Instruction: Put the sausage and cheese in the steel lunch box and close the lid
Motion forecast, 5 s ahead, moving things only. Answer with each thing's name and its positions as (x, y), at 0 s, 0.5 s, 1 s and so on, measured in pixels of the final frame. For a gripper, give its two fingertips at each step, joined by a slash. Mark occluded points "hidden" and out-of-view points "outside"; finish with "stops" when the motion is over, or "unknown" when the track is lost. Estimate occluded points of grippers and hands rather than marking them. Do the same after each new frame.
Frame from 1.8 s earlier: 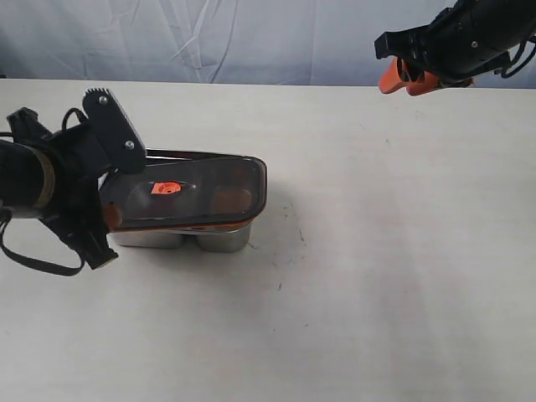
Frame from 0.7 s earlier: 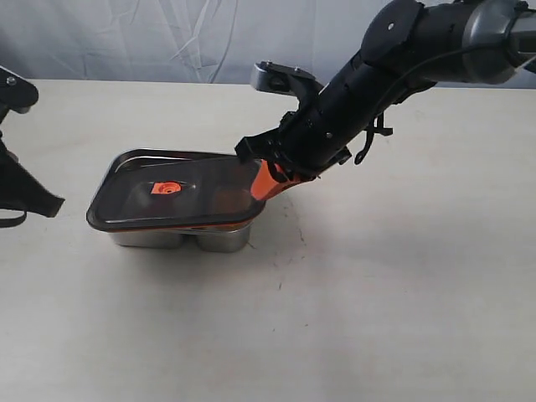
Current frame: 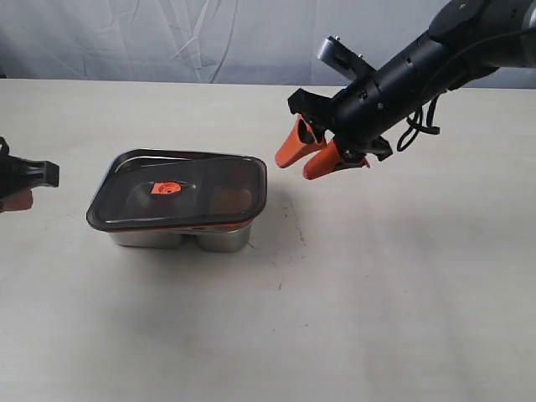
robot's left gripper: (32, 199)/(32, 199) (17, 198)/(18, 198) (116, 198)/(116, 198) (123, 212)/(124, 212) (128, 215)/(128, 214) (129, 208)/(129, 208) (129, 203)/(129, 203) (128, 203)/(129, 203) (128, 205)/(128, 205) (125, 178)/(125, 178) (94, 185)/(95, 185)
robot's right gripper: (276, 162)/(305, 174) (259, 188)/(281, 204) (301, 155)/(302, 156) (301, 155)/(302, 156) (304, 176)/(306, 177) (289, 237)/(291, 237) (269, 261)/(271, 262) (263, 249)/(264, 249) (244, 235)/(246, 235) (254, 252)/(256, 252) (278, 204)/(280, 204)

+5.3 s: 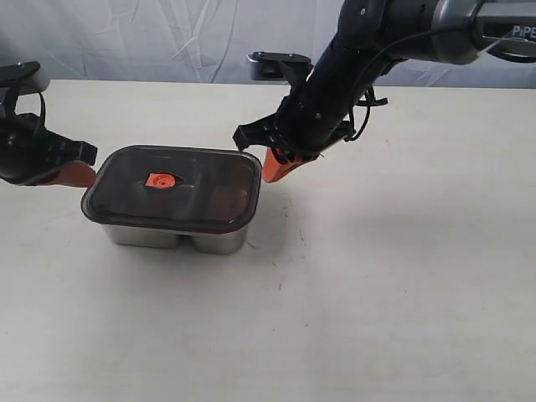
robot's left gripper: (94, 179)/(94, 179) (102, 186)/(103, 186) (97, 147)/(98, 147) (105, 173)/(105, 173) (106, 185)/(106, 185) (105, 182)/(105, 182) (110, 194)/(110, 194) (110, 190)/(110, 190) (104, 156)/(104, 156) (99, 144)/(99, 144) (98, 144)/(99, 144)
robot's right gripper: (265, 178)/(265, 178) (250, 191)/(250, 191) (257, 140)/(257, 140) (252, 175)/(252, 175) (245, 209)/(245, 209) (247, 222)/(247, 222) (251, 227)/(251, 227) (282, 185)/(282, 185) (266, 216)/(266, 216) (267, 237)/(267, 237) (257, 226)/(257, 226)

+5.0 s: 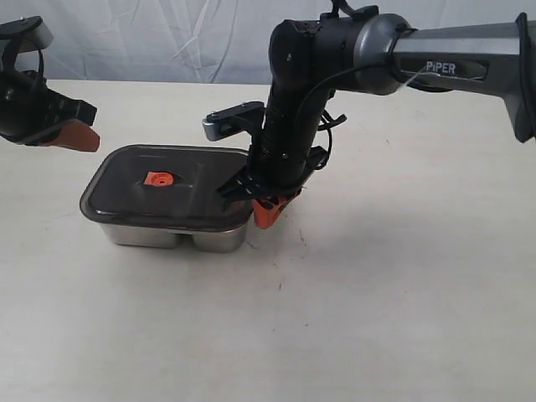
robot's left gripper: (98, 144)/(99, 144) (101, 159)/(101, 159) (101, 184)/(101, 184) (104, 192)/(104, 192) (105, 191)/(105, 191) (113, 196)/(114, 196) (115, 199)/(115, 199) (115, 199)/(116, 199) (115, 196)/(115, 196) (83, 150)/(84, 150) outside
robot's right gripper: (257, 226)/(257, 226) (290, 194)/(290, 194) (247, 184)/(247, 184) (244, 194)/(244, 194) (244, 207)/(244, 207) (244, 209)/(244, 209) (243, 209)/(243, 209) (244, 210)/(244, 210) (243, 208)/(243, 208) (243, 151)/(243, 151) (334, 56)/(334, 56)

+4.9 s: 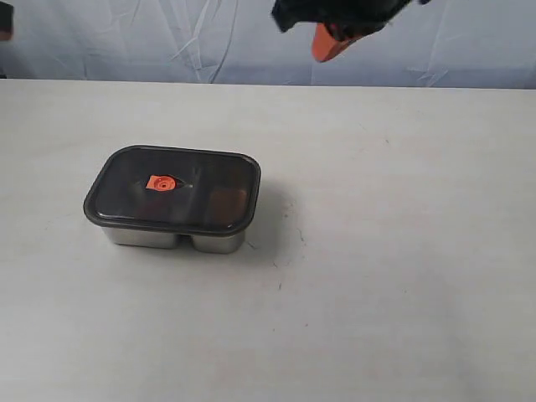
robot's left gripper: (13, 26)/(13, 26) outside outside outside outside outside outside outside outside outside outside
robot's right gripper: (317, 55)/(317, 55) (391, 130)/(391, 130) (502, 98)/(502, 98) outside outside outside outside outside stops

